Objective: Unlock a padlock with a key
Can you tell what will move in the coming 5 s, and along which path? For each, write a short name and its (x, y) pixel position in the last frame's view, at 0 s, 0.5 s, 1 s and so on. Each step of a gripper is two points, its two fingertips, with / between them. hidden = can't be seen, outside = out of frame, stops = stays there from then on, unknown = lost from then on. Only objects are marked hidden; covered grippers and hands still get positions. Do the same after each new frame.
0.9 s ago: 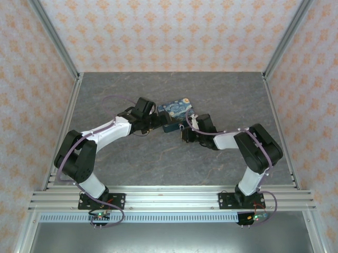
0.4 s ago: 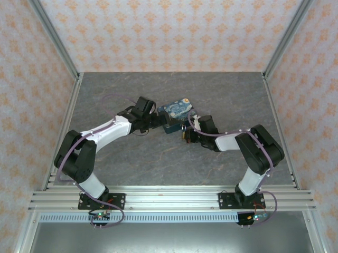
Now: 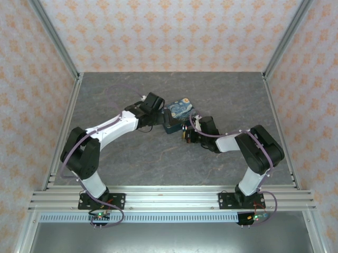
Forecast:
small blue padlock with key: (185, 131) (185, 131) (186, 130) (187, 129) (188, 127) (190, 123) (195, 123) (190, 133) (182, 147) (178, 154) (178, 154)
robot's left gripper: (153, 120)/(171, 117) (152, 120)/(170, 119) (154, 120)/(172, 119) (155, 120)/(173, 119) (156, 120)/(173, 118) (158, 120)/(174, 119) (158, 120)/(175, 119) (158, 121)/(175, 119) (153, 124)/(171, 122) (149, 122)/(168, 121) (135, 117)/(156, 115)
robot's right gripper: (183, 134)/(183, 134) (183, 134)/(183, 134) (184, 134)/(184, 134) (183, 133)/(183, 133) (184, 130)/(184, 130) (185, 125)/(185, 125) (190, 121)/(190, 121) (191, 134)/(191, 134) (177, 157)/(177, 157) (178, 158)/(182, 159) (193, 138)/(205, 143)

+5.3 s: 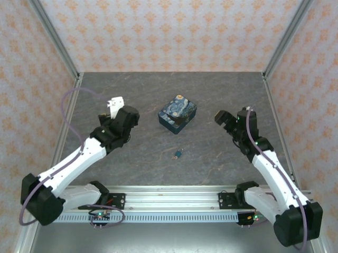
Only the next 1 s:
robot's left gripper: (110, 113)/(132, 110) (93, 123)/(114, 119) (100, 118)/(118, 116)
robot's right gripper: (216, 116)/(232, 123) (235, 117)/(254, 123) (228, 122)/(247, 124)

